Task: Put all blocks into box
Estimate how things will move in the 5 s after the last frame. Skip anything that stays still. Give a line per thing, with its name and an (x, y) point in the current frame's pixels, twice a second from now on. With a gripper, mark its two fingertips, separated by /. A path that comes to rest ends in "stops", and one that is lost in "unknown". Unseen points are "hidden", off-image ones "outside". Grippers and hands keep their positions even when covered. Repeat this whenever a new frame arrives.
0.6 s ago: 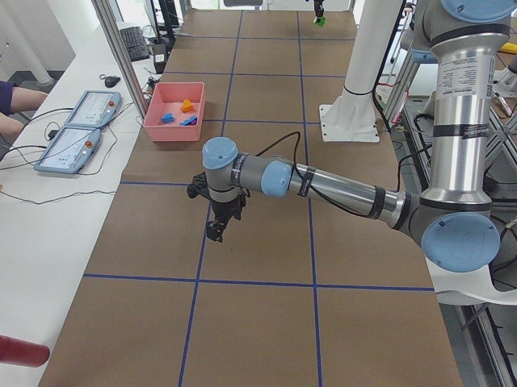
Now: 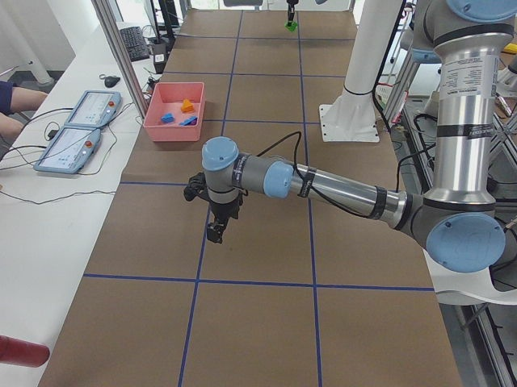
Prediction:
green block: (291, 26) (268, 23) (246, 22) (223, 25) (200, 47) (184, 72) (181, 94) (180, 109) (178, 112) stops
robot's left gripper: (219, 242)/(234, 220) (220, 252)/(233, 227) (221, 258)/(232, 230) (223, 259)/(232, 231) (223, 259)/(231, 231) (223, 258)/(231, 230) (223, 258)/(231, 230) (223, 258)/(231, 230) (224, 260)/(231, 231) (229, 269)/(235, 240) (238, 274)/(243, 244)
robot's right gripper: (289, 25)/(289, 23) (264, 23)/(264, 21) (238, 18)/(238, 15) (215, 27)/(217, 23) (194, 46)/(197, 42) (179, 70)/(182, 67) (174, 87)/(177, 83) (173, 88)/(179, 80) (173, 81)/(179, 71) (188, 58)/(191, 49) (208, 34)/(208, 27)

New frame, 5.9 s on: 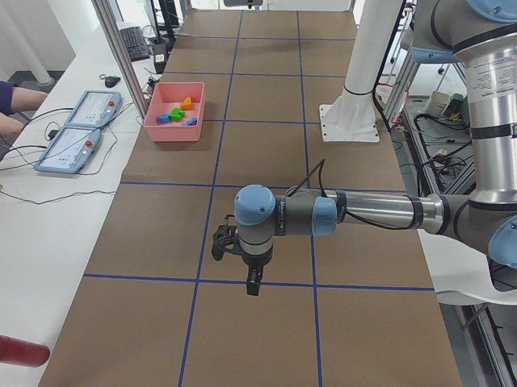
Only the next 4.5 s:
robot's left gripper: (255, 291)/(260, 261) (251, 284)/(257, 255) (249, 277)/(256, 249) stops
robot's right gripper: (251, 8)/(250, 2) (267, 2)/outside stops

